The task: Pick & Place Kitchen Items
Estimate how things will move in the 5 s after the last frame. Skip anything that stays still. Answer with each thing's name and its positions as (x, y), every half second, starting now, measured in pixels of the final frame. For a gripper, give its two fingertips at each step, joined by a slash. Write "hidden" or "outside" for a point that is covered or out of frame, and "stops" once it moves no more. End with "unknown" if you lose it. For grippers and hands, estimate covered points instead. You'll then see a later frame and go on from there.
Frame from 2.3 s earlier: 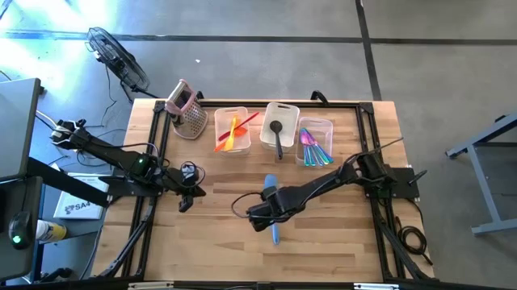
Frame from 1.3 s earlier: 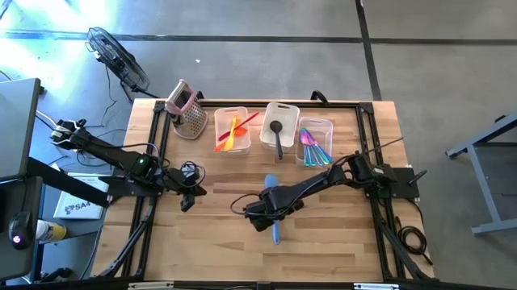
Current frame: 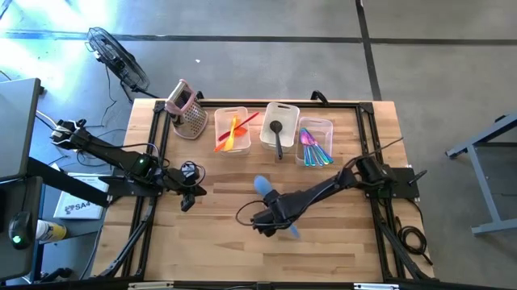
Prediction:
light blue serving spoon: (276, 206) (284, 181) (293, 146) (294, 137) (289, 140) (278, 135) (284, 139) stops
robot's left gripper: (207, 193)/(207, 193) (207, 193)/(207, 193) (205, 198)/(205, 198) (203, 197)/(203, 198) (204, 194)/(204, 194) (205, 190)/(205, 190) (204, 194)/(204, 194) (203, 197)/(203, 197) (208, 199)/(208, 199) (209, 192)/(209, 192) (189, 156)/(189, 156)
robot's right gripper: (283, 213)/(285, 212) (293, 191)/(295, 190) (294, 155)/(297, 155) (300, 140)/(302, 139) (294, 149)/(296, 148) (281, 143)/(284, 142) (280, 142)/(284, 142) (284, 133)/(287, 131) (301, 139)/(304, 137) (320, 151)/(320, 151) (354, 136)/(354, 136)

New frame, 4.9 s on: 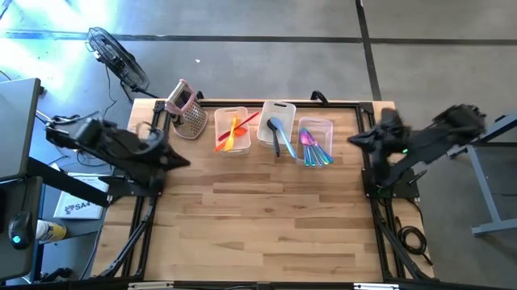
robot's left gripper: (193, 166)/(193, 166) (170, 134)/(170, 134) (163, 127)/(163, 127) (184, 155)/(184, 155) (194, 175)/(194, 175) (195, 176)/(195, 176) (198, 177)/(198, 177) (200, 180)/(200, 180) (200, 187)/(200, 187) (204, 179)/(204, 179) (206, 176)/(206, 176)
robot's right gripper: (346, 142)/(346, 142) (381, 117)/(381, 117) (383, 126)/(383, 126) (367, 151)/(367, 151) (351, 173)/(351, 173) (337, 187)/(337, 187) (328, 181)/(328, 181) (325, 163)/(325, 163) stops

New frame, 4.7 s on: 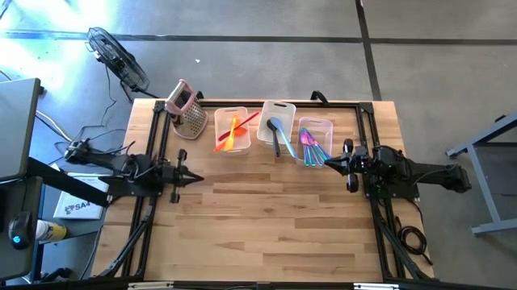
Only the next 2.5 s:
robot's left gripper: (205, 180)/(205, 180) (207, 171)/(207, 171) stops

